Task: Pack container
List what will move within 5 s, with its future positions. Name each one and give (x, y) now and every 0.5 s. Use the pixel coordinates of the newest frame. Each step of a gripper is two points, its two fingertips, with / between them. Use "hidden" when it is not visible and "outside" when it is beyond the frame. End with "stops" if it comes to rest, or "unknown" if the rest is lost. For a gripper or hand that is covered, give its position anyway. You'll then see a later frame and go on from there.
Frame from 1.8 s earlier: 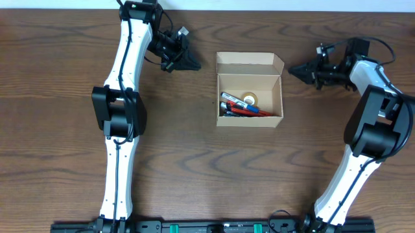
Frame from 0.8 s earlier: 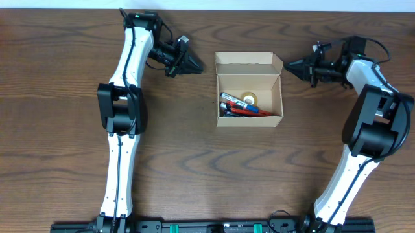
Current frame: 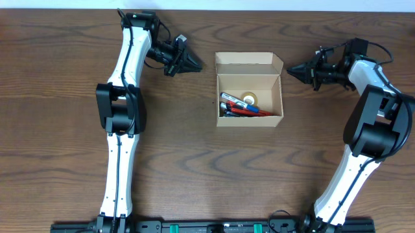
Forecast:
cardboard box with hinged lid: (250, 89) (250, 89) (250, 89) (250, 89) (251, 84) (252, 78) (252, 82) (251, 91) (249, 98) stops
robot's left gripper: (200, 69)/(201, 69) (206, 71)/(207, 71) (208, 77)/(208, 76) (212, 76)/(213, 75) (215, 74)/(215, 73) (220, 61)/(220, 60) (220, 41)/(220, 41) (212, 48)/(212, 48) (195, 46)/(201, 45) (147, 30)/(162, 32) (125, 28)/(143, 31)
robot's right gripper: (288, 70)/(288, 70) (281, 70)/(281, 70) (281, 69)/(281, 69) (276, 71)/(276, 71) (275, 65)/(275, 65) (276, 55)/(276, 55) (278, 35)/(278, 35) (264, 75)/(264, 75) (269, 79)/(278, 87) (277, 91)/(277, 91) (260, 102)/(260, 102)

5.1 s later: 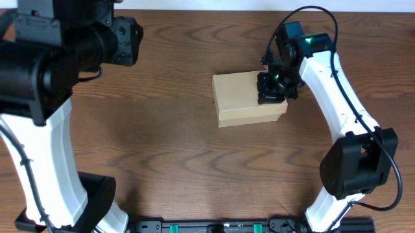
robot's left gripper: (121, 29)/(140, 31) (113, 30)/(133, 33) (111, 30)/(134, 34) (99, 28)/(135, 33) (76, 24)/(128, 28) stops
robot's right gripper: (260, 102)/(260, 102) (260, 104)/(260, 104) (259, 107)/(259, 107) (250, 65)/(282, 66) (312, 51)/(356, 53) (349, 56)/(401, 61) (349, 61)/(402, 66) (349, 62)/(402, 66) (352, 61)/(406, 66) outside (364, 61)/(413, 76)

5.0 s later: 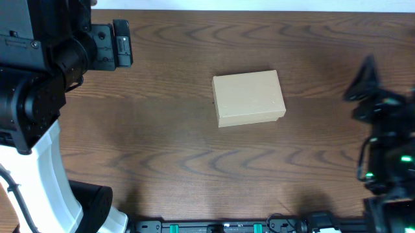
robot's left gripper: (74, 26)/(126, 30) (74, 26)/(126, 30) (74, 26)/(126, 30) (74, 26)/(126, 30) (74, 26)/(126, 30) (74, 26)/(126, 30) (74, 26)/(126, 30) (74, 26)/(126, 30) (74, 26)/(126, 30) (74, 26)/(126, 30) outside
robot's right gripper: (364, 61)/(413, 76) (344, 85)/(387, 91) (337, 109)/(381, 111) (332, 118)/(374, 120) (324, 124)/(365, 123) (295, 126)/(329, 126) (290, 130)/(324, 129) stops

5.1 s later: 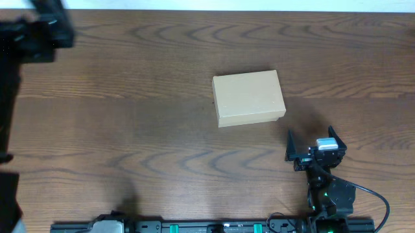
robot's left gripper: outside outside/(52, 57) (71, 94)/(114, 96) (97, 115)/(135, 119) (100, 123)/(137, 127) (106, 127)/(140, 131) (97, 135)/(128, 129) stops

